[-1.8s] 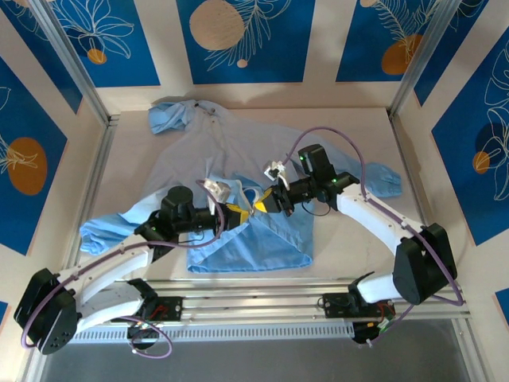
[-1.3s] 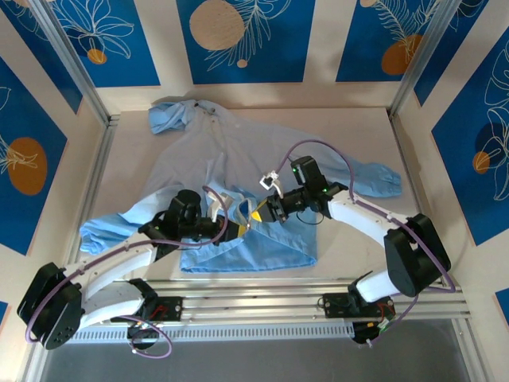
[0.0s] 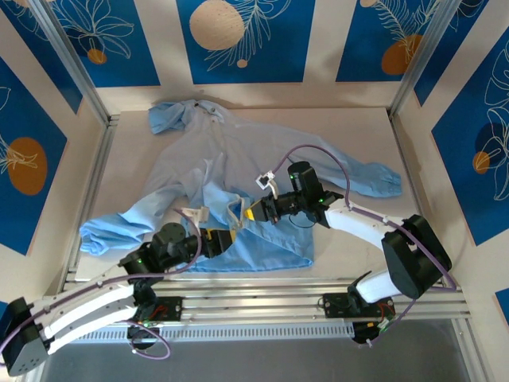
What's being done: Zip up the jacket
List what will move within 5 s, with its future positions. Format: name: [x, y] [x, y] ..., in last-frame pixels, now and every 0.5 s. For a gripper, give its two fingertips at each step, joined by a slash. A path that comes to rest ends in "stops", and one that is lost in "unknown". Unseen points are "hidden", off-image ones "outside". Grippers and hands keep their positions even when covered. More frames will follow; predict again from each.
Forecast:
robot's left gripper: [225, 232]/[234, 233] [237, 229]/[238, 229] [232, 233]/[232, 233] [225, 248]/[225, 248] stops
robot's right gripper: [245, 213]/[246, 213] [246, 212]/[246, 211] [246, 211]/[249, 208] [253, 211]/[259, 204] [239, 244]/[243, 234] [232, 253]/[236, 240] [229, 254]/[232, 241] [233, 248]/[237, 234] [236, 249]/[239, 237] [235, 249]/[238, 237] [233, 247]/[235, 237]

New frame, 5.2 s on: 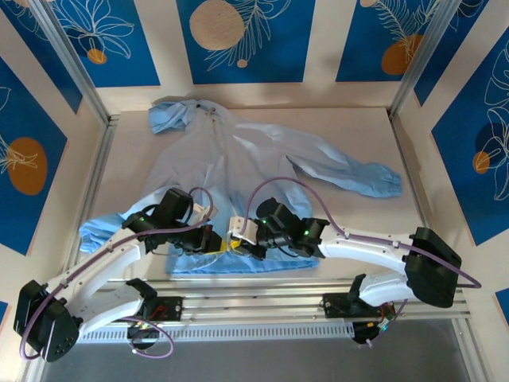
robot's left gripper: [224, 249]/[224, 249] [222, 249]/[222, 249] [219, 247]/[223, 246] [211, 246]/[223, 248] [221, 249]/[221, 249] [212, 257]/[212, 257] [211, 260]/[211, 260] [210, 259]/[210, 259] [207, 260]/[208, 260] [212, 261]/[212, 261] [210, 264]/[210, 264]
robot's right gripper: [233, 244]/[233, 242] [233, 239]/[233, 238] [232, 238]/[232, 238] [232, 239]/[232, 239] [231, 241]/[232, 241] [223, 244]/[223, 243] [223, 243]/[223, 243] [221, 233]/[222, 233] [219, 232]/[219, 231] [229, 226]/[229, 226] [231, 225]/[231, 225]

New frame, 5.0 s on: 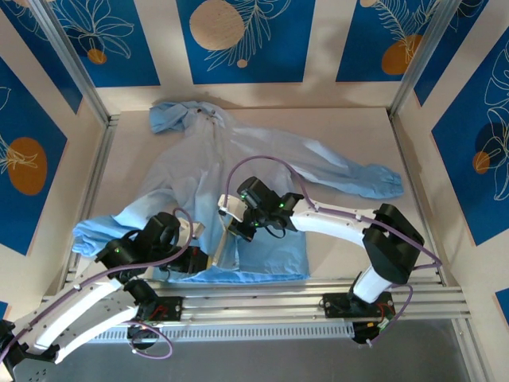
blue and white gradient jacket: [226, 196] [226, 196] [226, 196] [226, 196] [226, 196] [226, 196] [226, 196] [226, 196] [226, 196] [237, 196] [248, 195]
robot's left gripper: [210, 264]/[210, 264] [209, 265]/[209, 265] [208, 266]/[208, 266] [205, 265]/[205, 265] [204, 267]/[204, 267] [203, 268]/[203, 268] [200, 269]/[201, 269] [198, 269]/[199, 269] [200, 268]/[200, 268] [209, 264]/[209, 264] [214, 262]/[214, 262]
robot's right gripper: [231, 226]/[231, 225] [232, 217]/[232, 216] [228, 204]/[228, 204] [224, 191]/[224, 191] [221, 182]/[222, 182] [220, 177]/[220, 177] [221, 160]/[221, 159] [223, 149]/[223, 149] [227, 140]/[227, 140] [240, 130]/[240, 129] [256, 119]/[256, 119]

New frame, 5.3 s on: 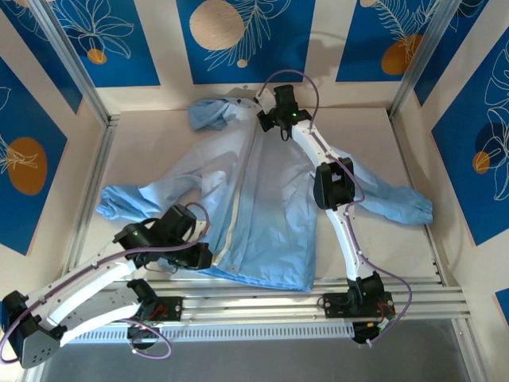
robot's left gripper: [211, 264]/[212, 264] [205, 270]/[206, 270] [196, 258]/[197, 258] [189, 241]/[189, 241] [176, 217]/[190, 213] [156, 196]/[180, 195] [145, 192]/[175, 192] [140, 208]/[170, 207] [137, 202]/[167, 201] [138, 193]/[168, 192] [148, 184]/[176, 184]
robot's right gripper: [261, 114]/[261, 114] [267, 108]/[267, 108] [269, 103]/[269, 102] [278, 100]/[278, 100] [267, 108]/[278, 105] [279, 111]/[294, 105] [306, 176]/[329, 172] [326, 191]/[352, 194] [325, 183]/[350, 184] [325, 179]/[351, 179] [328, 179]/[354, 179]

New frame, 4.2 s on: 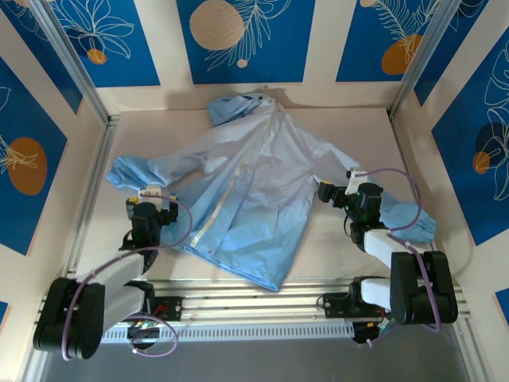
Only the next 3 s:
robot's left gripper: [138, 198]/[168, 198] [141, 191]/[170, 189] [148, 178]/[176, 178] stops
robot's right gripper: [325, 182]/[351, 183] [326, 178]/[353, 178] [324, 182]/[349, 182] [321, 175]/[346, 174] stops

